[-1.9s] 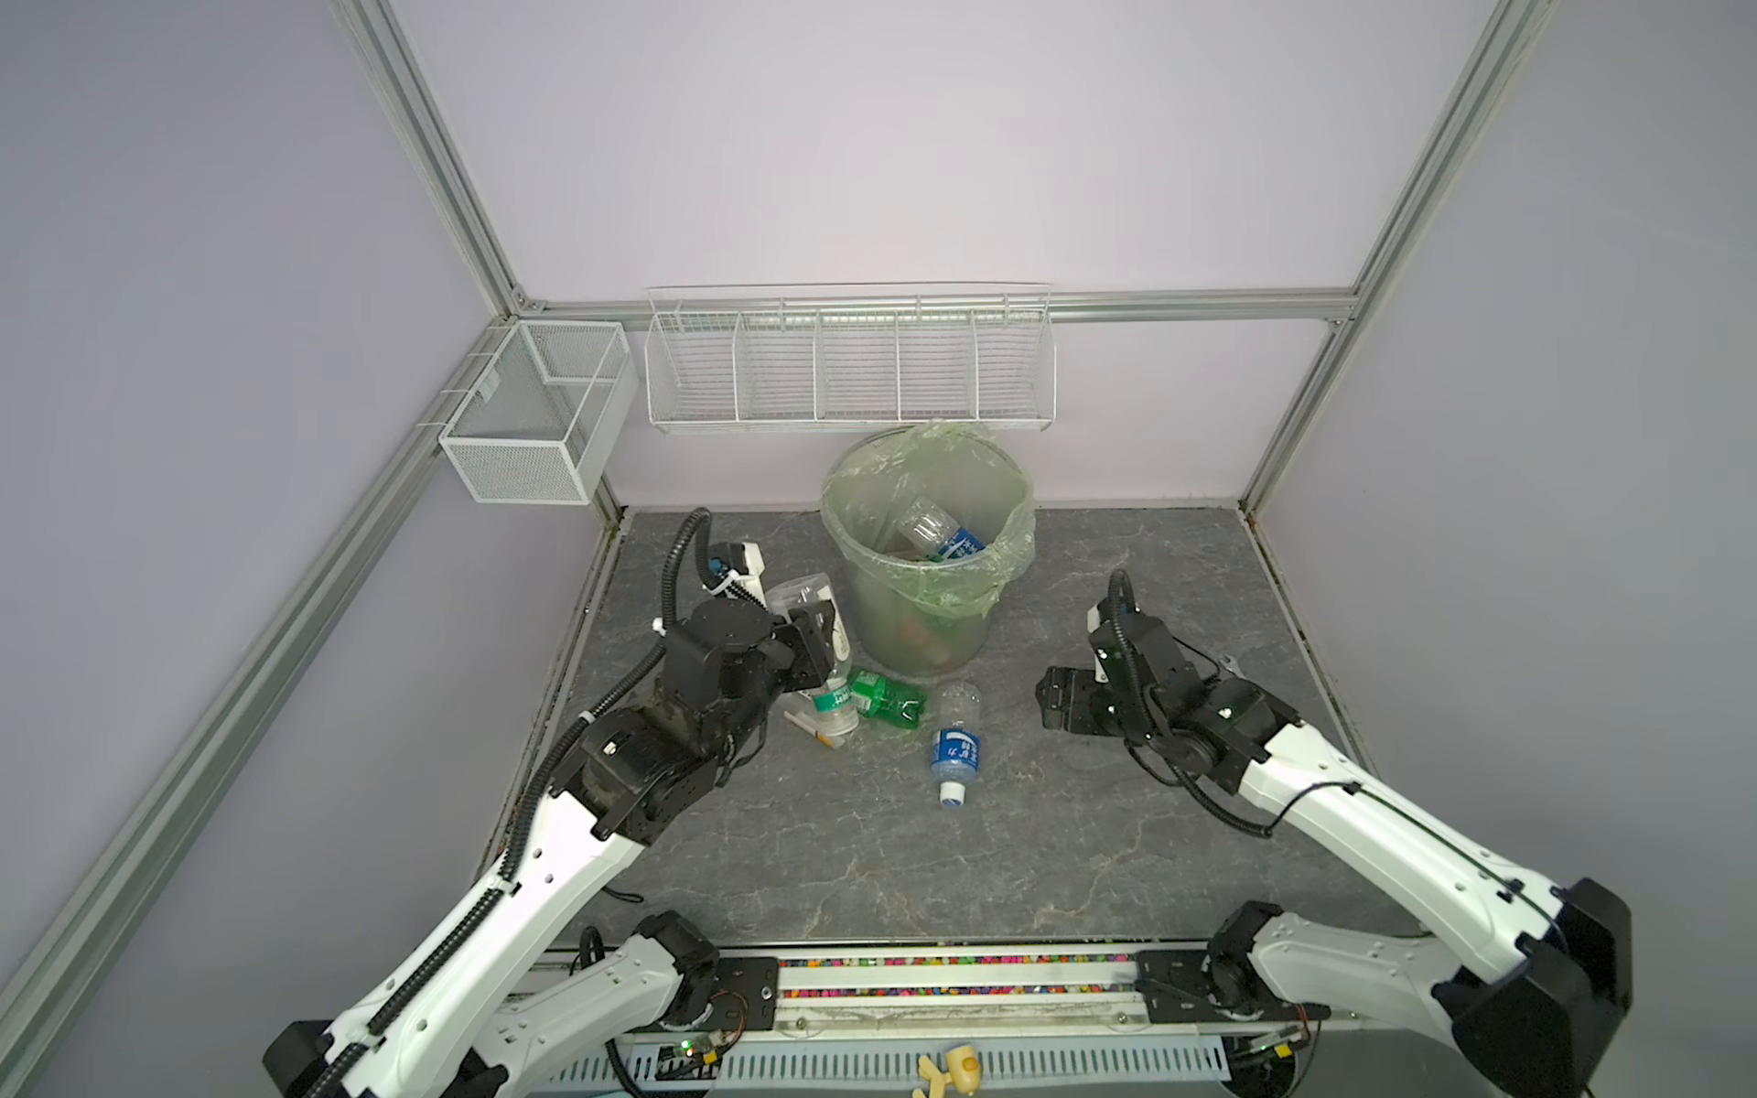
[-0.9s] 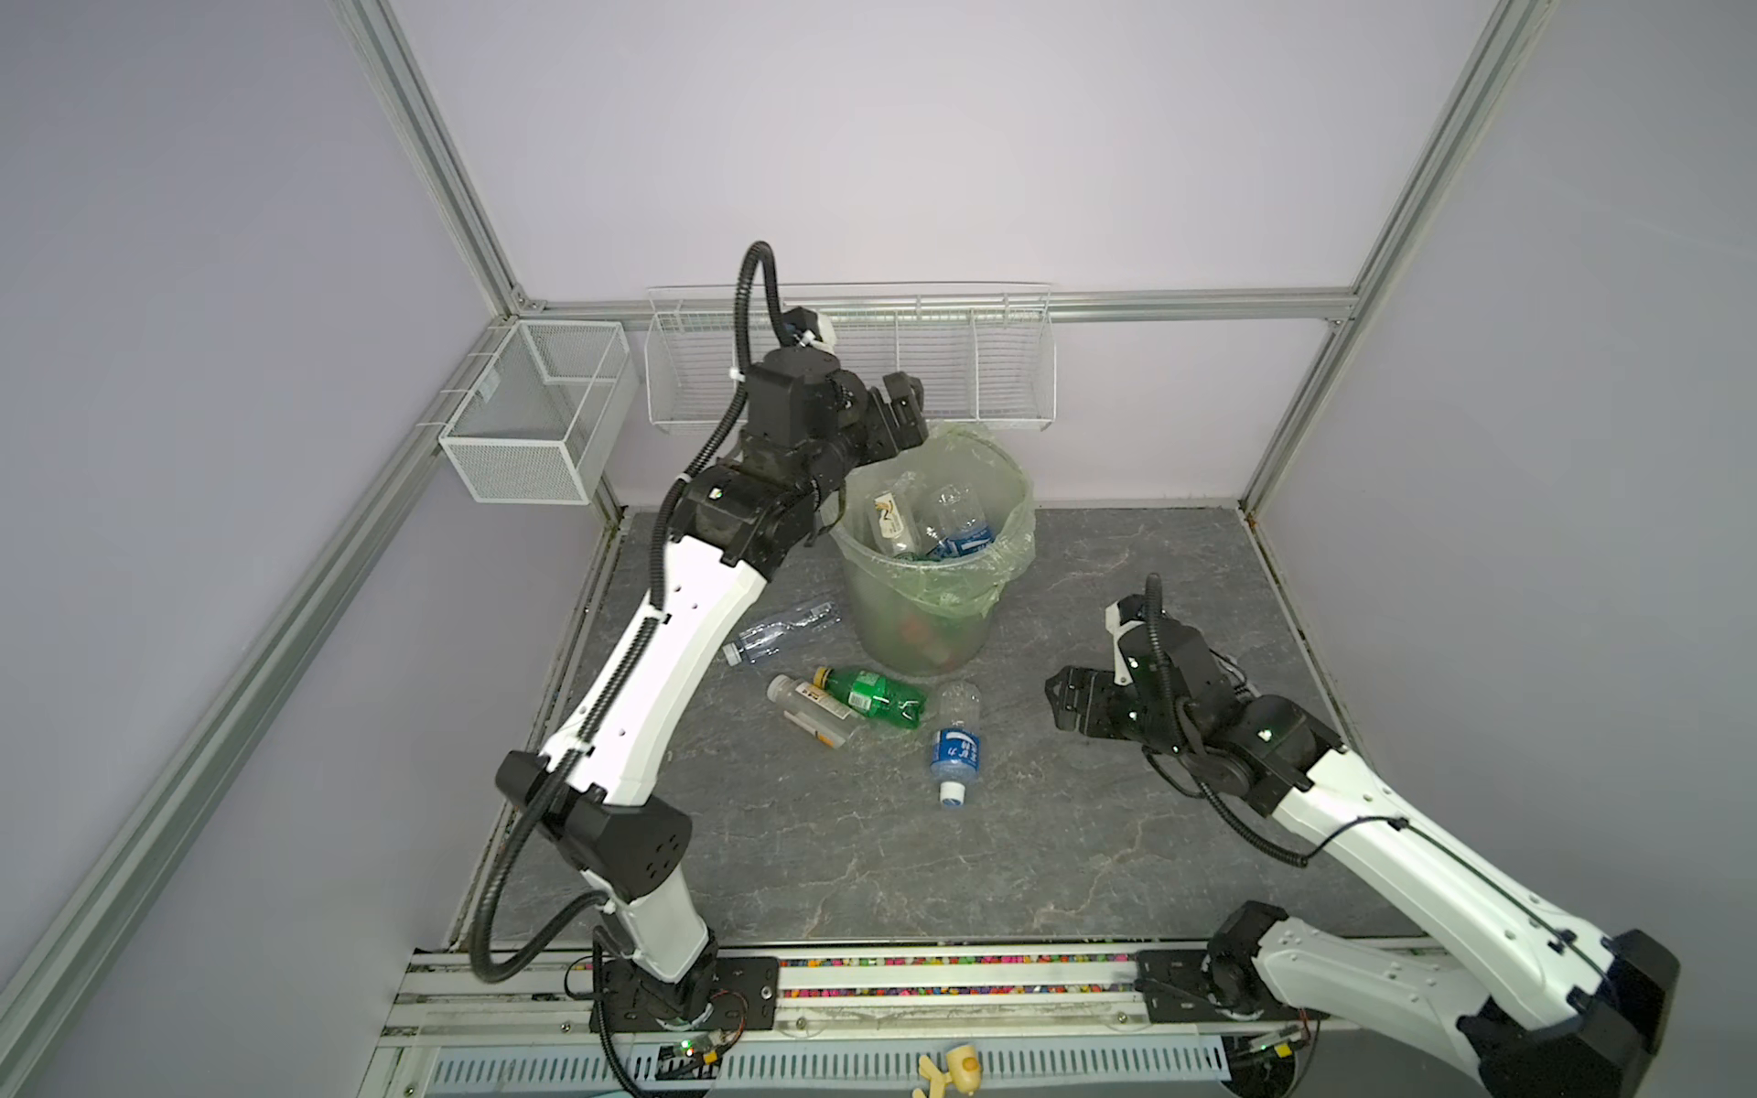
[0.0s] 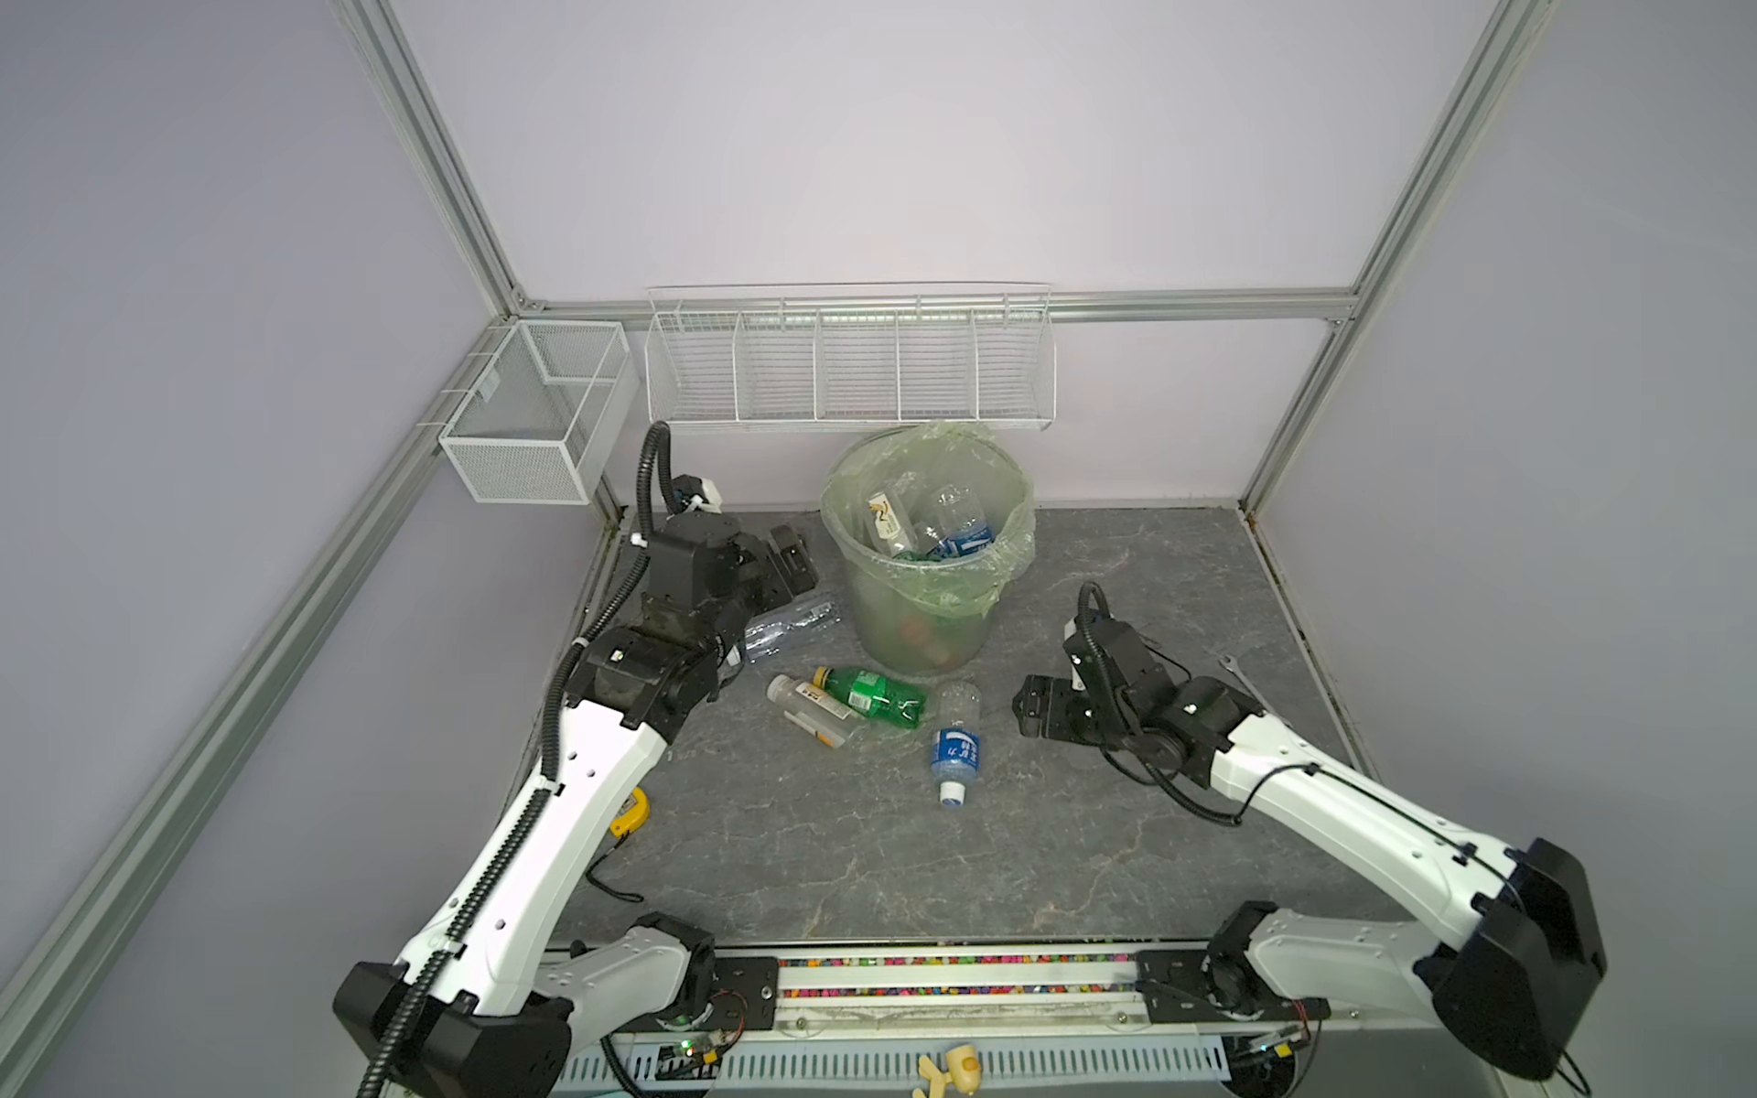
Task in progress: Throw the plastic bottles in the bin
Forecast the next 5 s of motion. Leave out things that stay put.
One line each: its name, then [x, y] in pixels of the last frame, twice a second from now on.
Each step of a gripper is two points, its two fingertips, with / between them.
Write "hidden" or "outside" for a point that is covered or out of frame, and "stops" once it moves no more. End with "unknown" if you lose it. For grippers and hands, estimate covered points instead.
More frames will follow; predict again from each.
blue-label water bottle: [955, 741] [955, 741] [955, 741] [955, 741] [950, 741] [942, 741] [949, 739] [968, 735] [994, 719] [1018, 688] [1033, 650]
left gripper: [793, 530]/[815, 582] [803, 600]/[818, 638] [806, 631]/[820, 665] [805, 645]/[818, 678] stops
right gripper: [1021, 681]/[1021, 733] [987, 686]/[987, 738] [961, 692]/[959, 742] [938, 697]/[935, 746] [926, 703]/[925, 751] [920, 710]/[920, 755] [925, 713]/[927, 760] [945, 711]/[946, 761] [971, 701]/[972, 751] [993, 677]/[998, 731] [1009, 645]/[1018, 702]

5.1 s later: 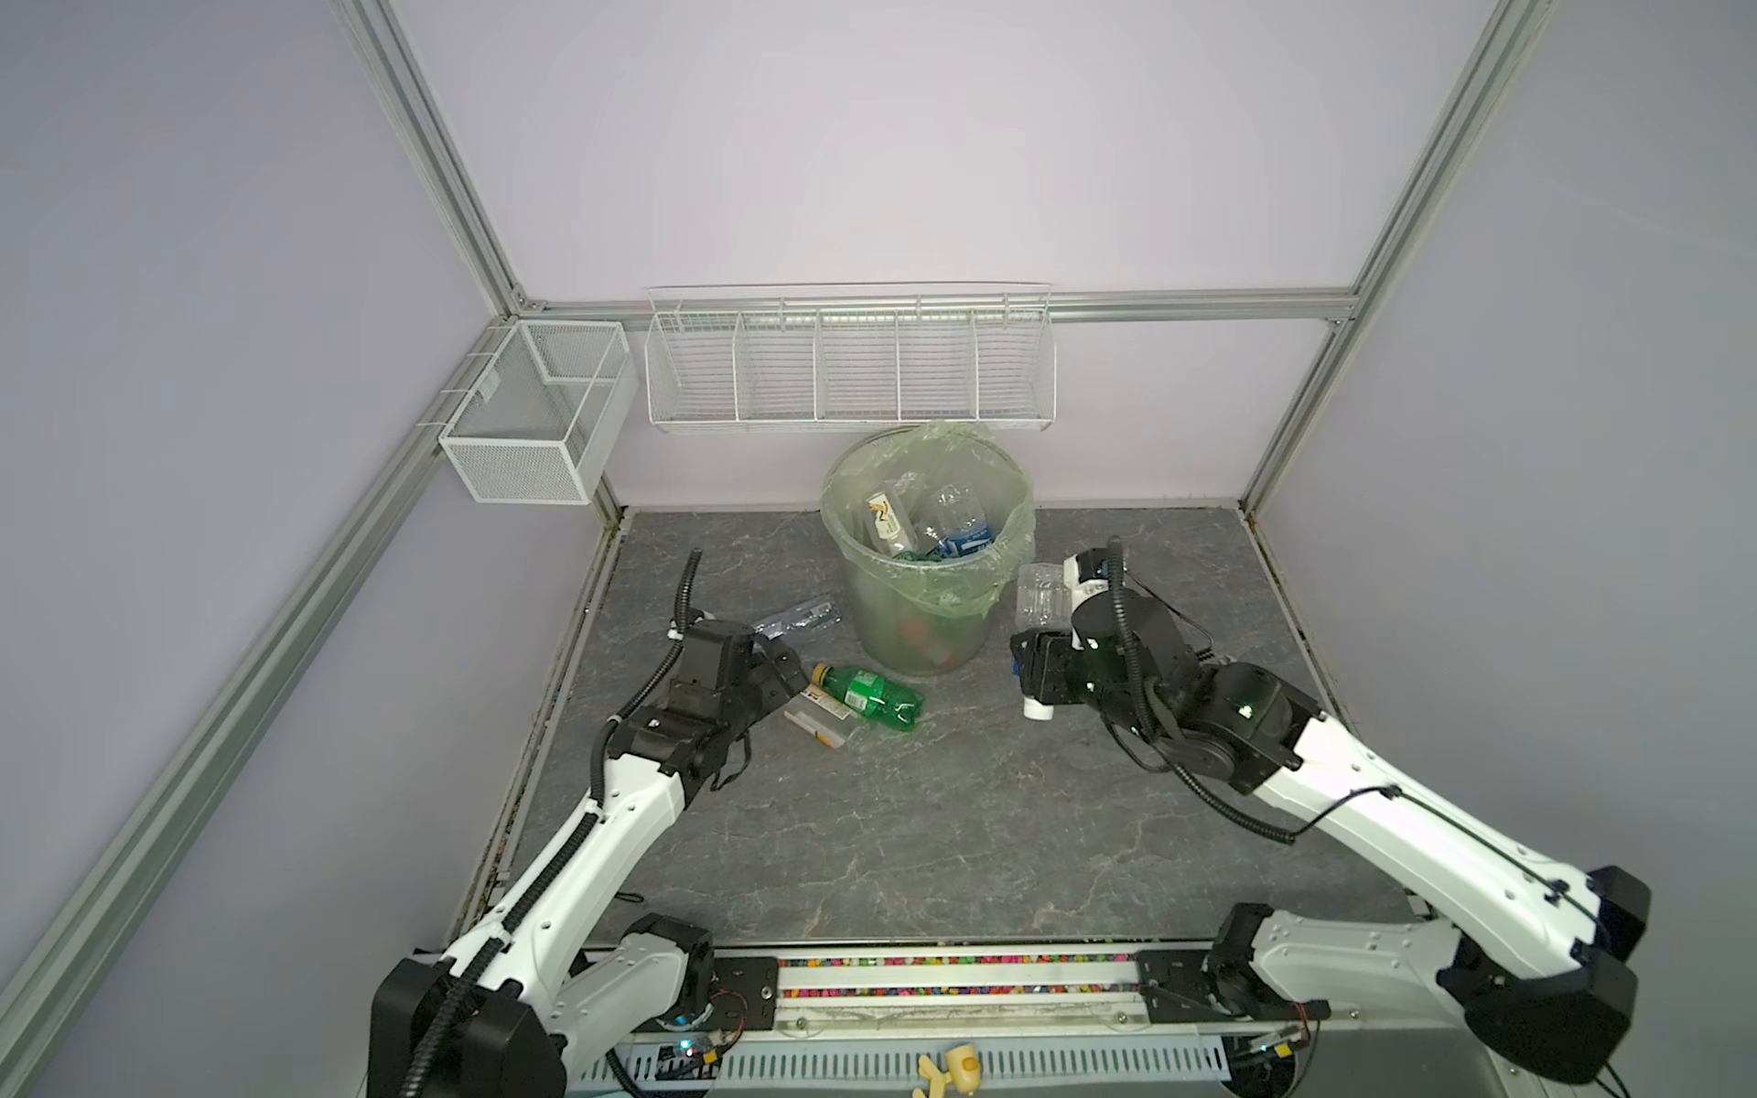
blue-label water bottle: [1038, 640] [1039, 617] [1038, 602] [943, 555] [874, 521] stops
left gripper: [793, 651]/[807, 684] [796, 648]/[811, 680] [799, 645]/[815, 676] [797, 645]/[814, 675] [795, 646]/[810, 677] [791, 648]/[804, 681] [801, 654]/[812, 687] [811, 667]/[812, 701] [820, 682]/[807, 717] [825, 695]/[802, 730] [822, 703]/[796, 734]
right gripper: [1013, 637]/[1024, 694] [1013, 615]/[1026, 676] [1010, 602]/[1024, 662] [975, 532]/[987, 588] [965, 518]/[978, 570] [1008, 613]/[1024, 666] [1011, 628]/[1025, 683] [1007, 633]/[1019, 687] stops

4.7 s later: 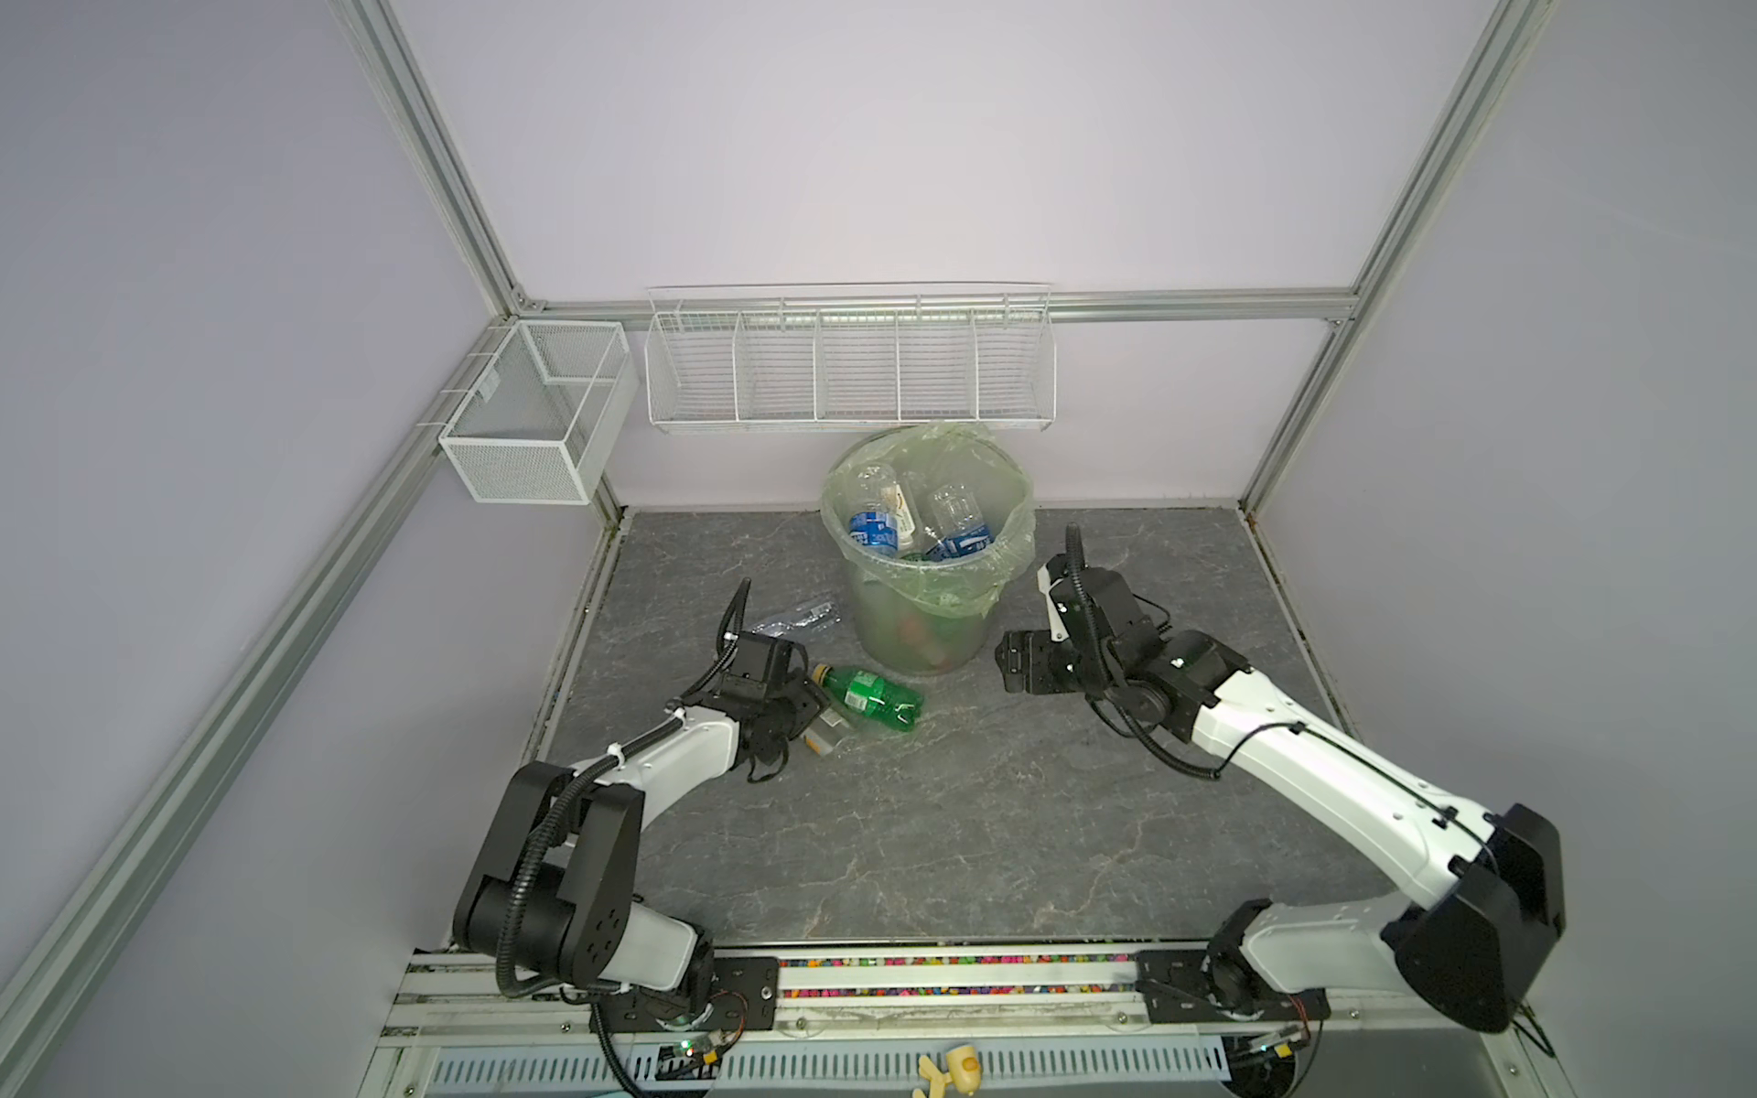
bottle with orange and white label: [807, 716] [802, 722] [793, 708] [788, 681] [802, 630] [815, 579] [868, 489] [961, 519] stops
left gripper: [824, 700]/[799, 733] [821, 705]/[793, 736] [807, 689]/[785, 722] [802, 664]/[780, 697] [814, 612]/[792, 649] [826, 560]/[804, 601] [878, 469]/[854, 511] [917, 387]/[947, 420] [863, 445]/[891, 480] [810, 502]/[835, 541] [780, 551]/[805, 586]
right gripper: [999, 637]/[1007, 689] [1002, 634]/[1007, 689] [1002, 631]/[1007, 686] [1002, 631]/[1005, 686] [1006, 637]/[1010, 690] [1010, 642]/[1016, 694] [1027, 640]/[1027, 694] [1040, 640]/[1043, 694] [1025, 646]/[1031, 700] [1010, 653]/[1019, 705] [987, 667]/[999, 719]

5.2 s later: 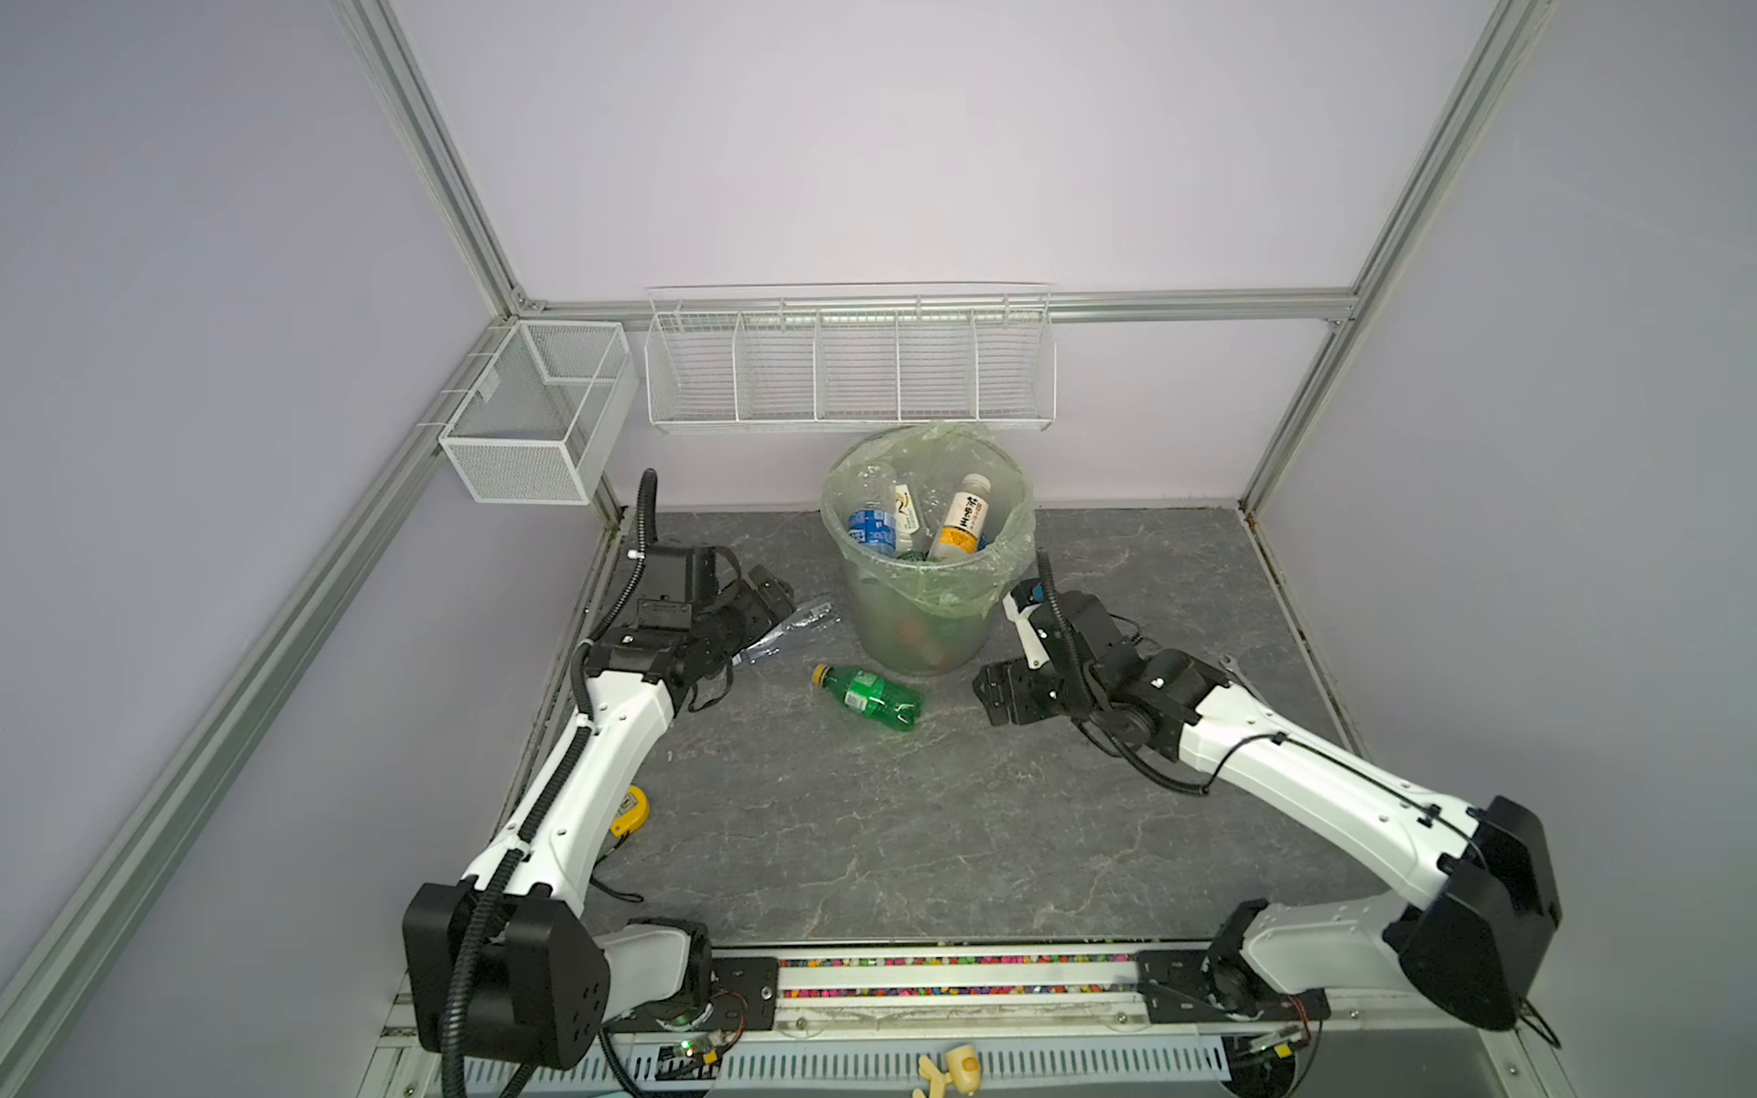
green bottle with yellow cap: [870, 694] [870, 694] [870, 694] [870, 694] [866, 697] [863, 697] [860, 697] [854, 712] [872, 704] [911, 672] [967, 624]
left gripper: [769, 571]/[793, 604] [758, 598]/[782, 629] [738, 604]/[766, 634] [730, 618]/[758, 648] stops
right gripper: [977, 673]/[991, 725] [947, 692]/[964, 741] [903, 697]/[922, 747] [870, 708]/[895, 752] [861, 710]/[888, 750] [856, 714]/[885, 751] [854, 714]/[882, 750] [850, 729]/[881, 764] [868, 730]/[904, 768] [905, 713]/[945, 757] [954, 674]/[1000, 731]

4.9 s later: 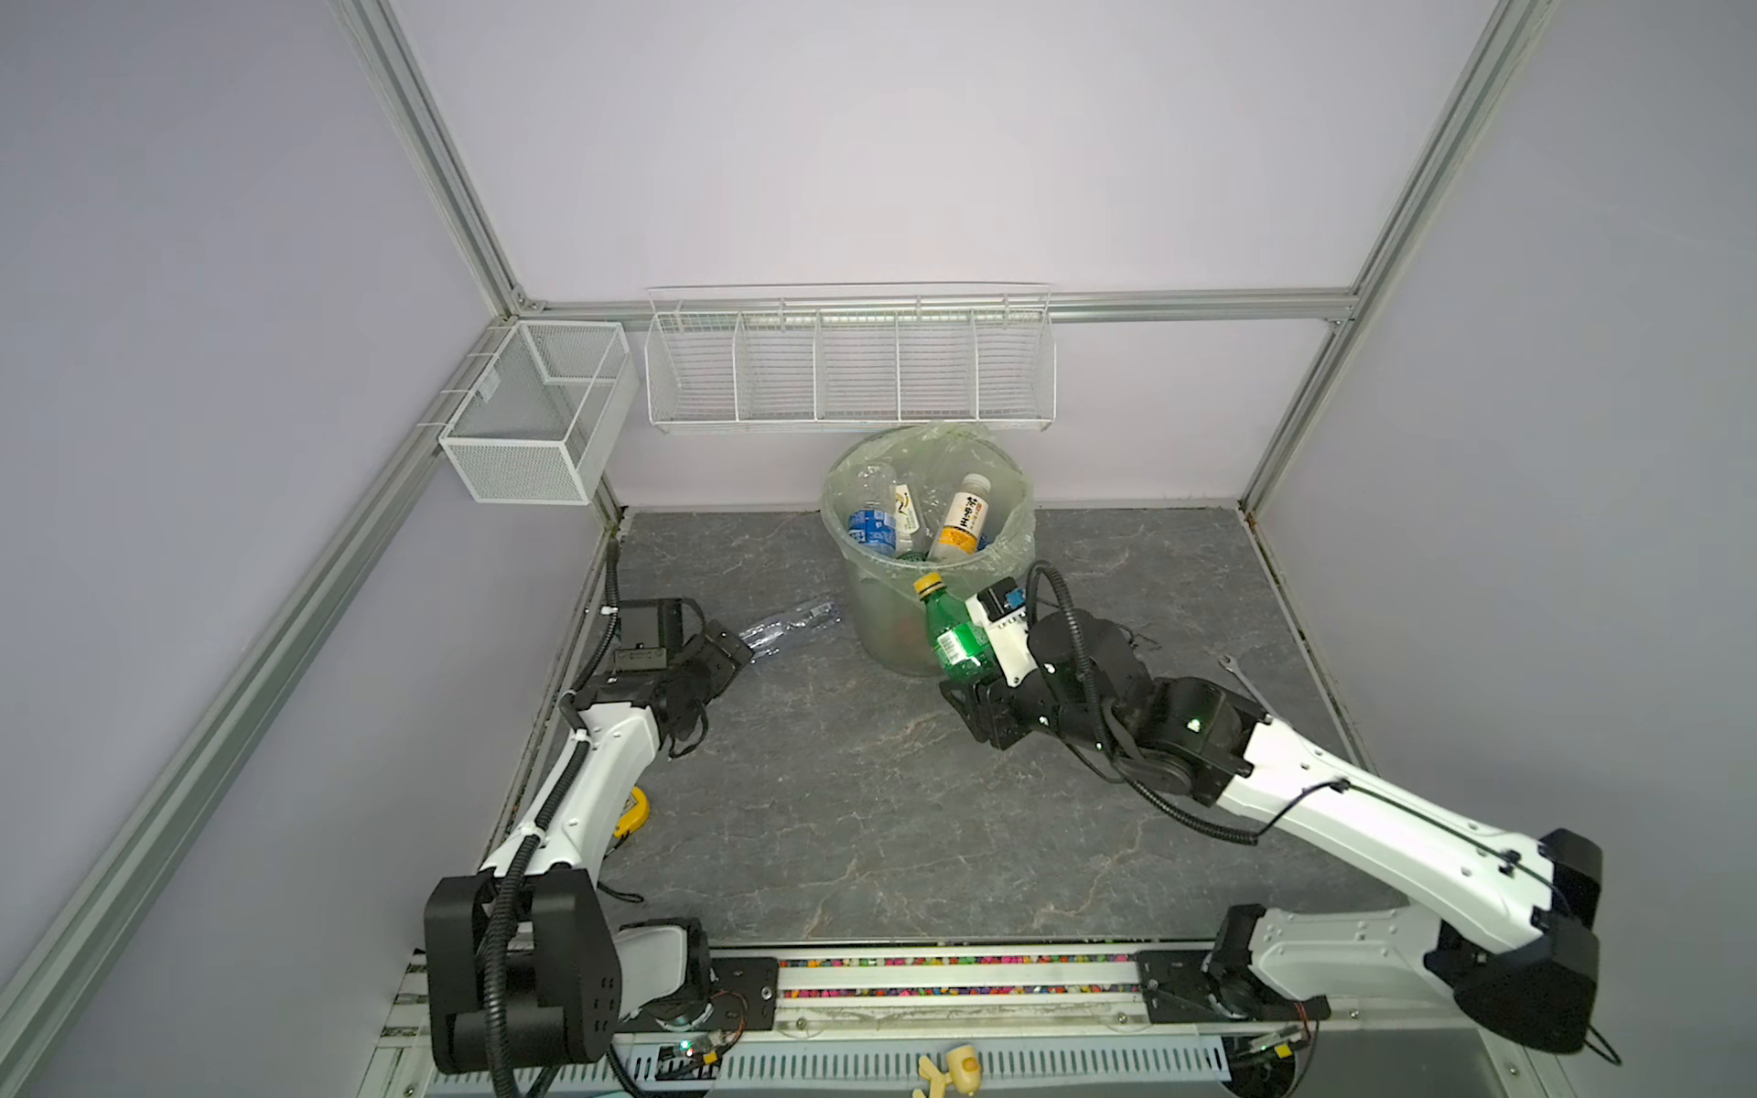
green bottle with yellow cap: [955, 637] [1013, 574] [1031, 567] [952, 511] [931, 515] [931, 533] stops
left gripper: [725, 623]/[752, 656] [728, 620]/[755, 651] [728, 620]/[755, 651] [728, 620]/[755, 651] [728, 619]/[752, 648] [727, 618]/[749, 646] [723, 623]/[744, 650] [736, 614]/[739, 658] [750, 626]/[736, 687] [767, 614]/[755, 670] [765, 617]/[755, 667]
right gripper: [944, 686]/[991, 741] [991, 626]/[1038, 689] [1007, 617]/[1051, 680] [933, 509]/[955, 562] [961, 535]/[979, 587] [1014, 601]/[1032, 655] [1045, 667]/[1056, 719] [1053, 690]/[1064, 744] [1061, 694]/[1070, 749] stops

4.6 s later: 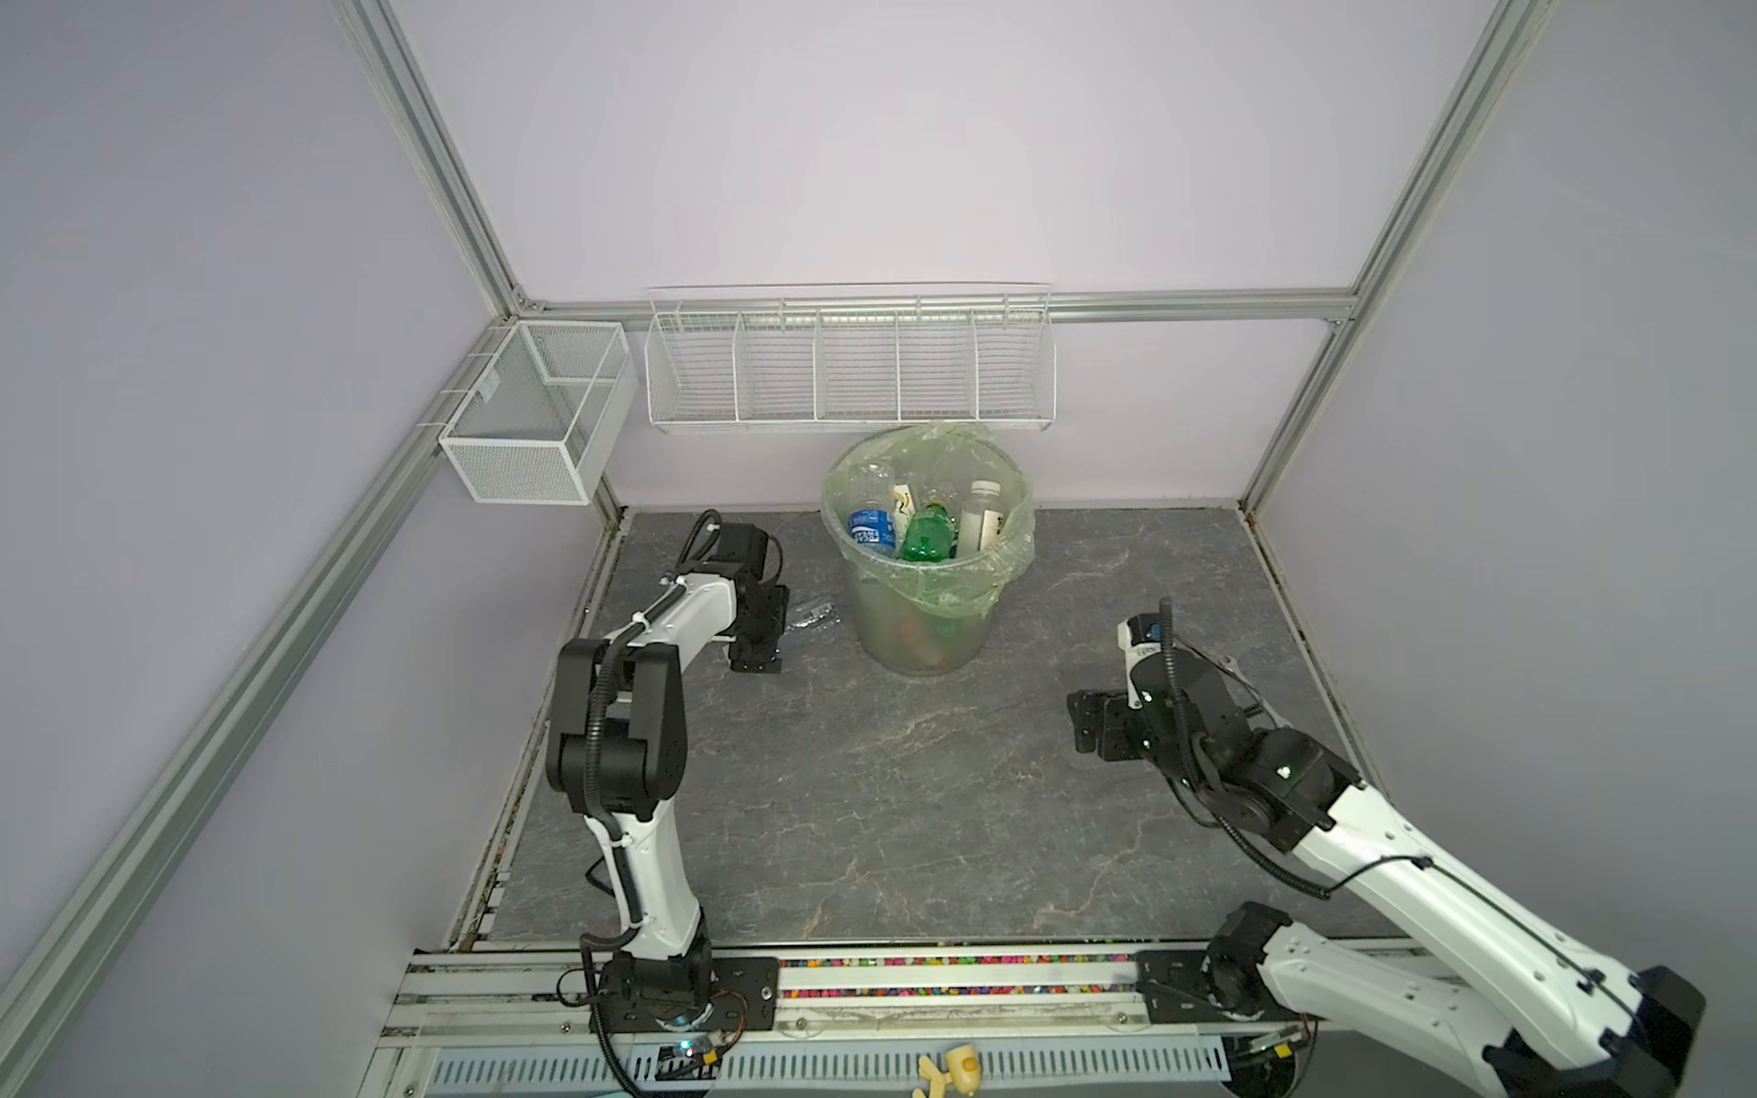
crumpled clear bottle with white cap: [780, 626] [780, 634] [780, 642] [778, 643] [775, 639] [773, 636] [779, 625] [792, 609] [804, 593] [896, 469] [937, 480]
left gripper: [769, 612]/[758, 667] [764, 618]/[754, 667] [760, 624]/[751, 667] [760, 620]/[748, 660] [764, 611]/[747, 649] [767, 602]/[745, 638] [779, 588]/[753, 626] [796, 571]/[769, 614] [813, 554]/[785, 601] [902, 419]/[877, 466] [893, 379]/[900, 420]
right gripper: [1068, 694]/[1076, 752] [1074, 697]/[1082, 753] [1079, 699]/[1088, 754] [1071, 698]/[1078, 753] [1052, 694]/[1058, 749] [1034, 690]/[1037, 745] [1034, 686]/[1036, 741] [1047, 681]/[1048, 735] [1060, 675]/[1060, 730] [1086, 683]/[1086, 740] [1096, 685]/[1093, 743]

